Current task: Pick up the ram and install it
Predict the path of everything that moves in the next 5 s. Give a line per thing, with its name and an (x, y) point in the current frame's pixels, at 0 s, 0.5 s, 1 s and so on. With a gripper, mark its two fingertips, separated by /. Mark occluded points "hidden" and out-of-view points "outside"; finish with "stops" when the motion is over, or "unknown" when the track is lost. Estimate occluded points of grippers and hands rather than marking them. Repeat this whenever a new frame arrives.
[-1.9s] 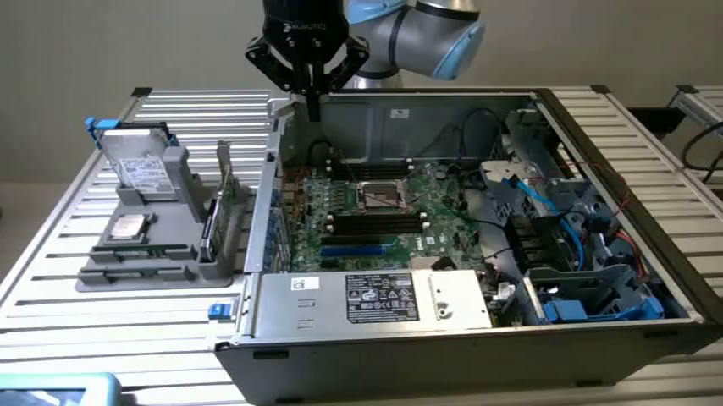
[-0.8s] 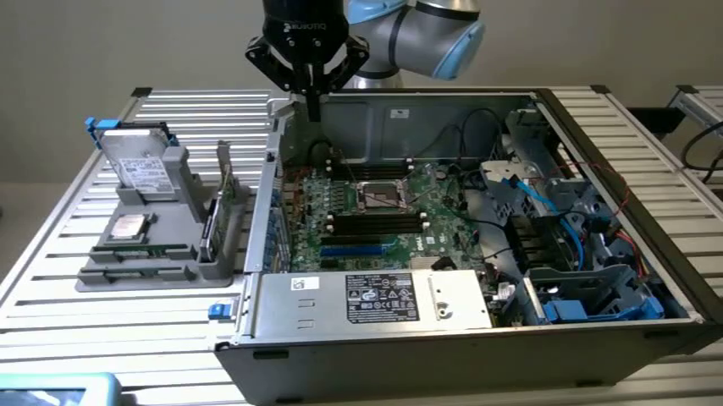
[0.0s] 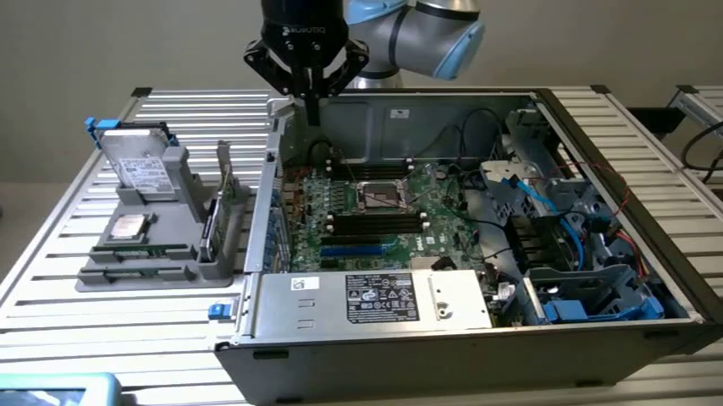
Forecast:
gripper: (313, 120)/(313, 120) (305, 122)/(305, 122) (288, 124)/(288, 124) (271, 126)/(271, 126) (258, 129)/(258, 129) (243, 133)/(243, 133) (228, 139)/(228, 139) (215, 148)/(214, 148) (202, 157)/(201, 157) (184, 163)/(184, 163) (167, 167)/(166, 167)

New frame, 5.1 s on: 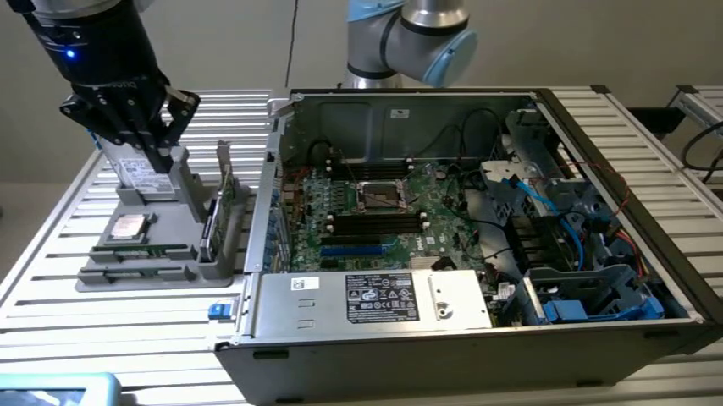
gripper: (163, 168)/(162, 168) (146, 173)/(145, 173) (130, 179)/(130, 179) (116, 184)/(115, 184) (113, 188)/(112, 188) stops

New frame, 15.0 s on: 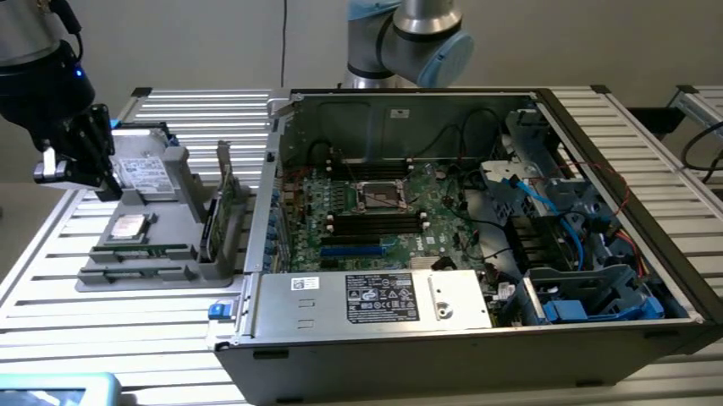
gripper: (112, 197)/(112, 198) (113, 195)/(111, 202) (116, 194)/(109, 210) (119, 199)/(111, 215) (122, 204)/(114, 220) (125, 209)/(117, 225) (127, 213)/(120, 229) (129, 219)/(122, 235) (130, 229)/(122, 245) (132, 234)/(125, 251) (134, 241)/(127, 258)

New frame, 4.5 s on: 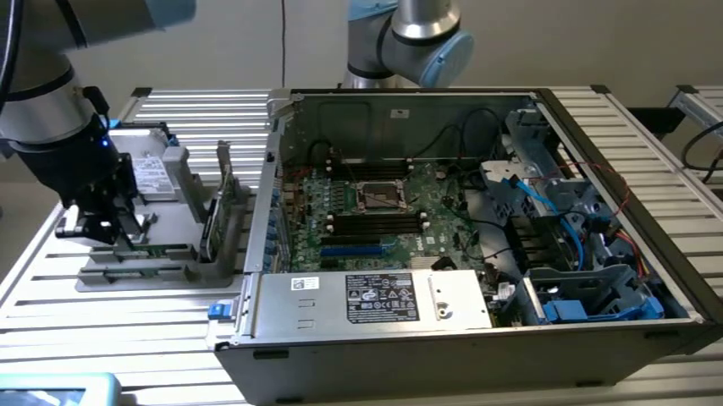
gripper: (132, 234)/(125, 251) (134, 241)/(127, 258) (136, 247)/(129, 263) (139, 251)/(132, 268) (142, 255)/(135, 271) (144, 258)/(138, 275) (146, 260)/(139, 277) (147, 261)/(141, 278) (148, 263)/(142, 279) (146, 268)/(144, 275) (145, 270)/(144, 272)

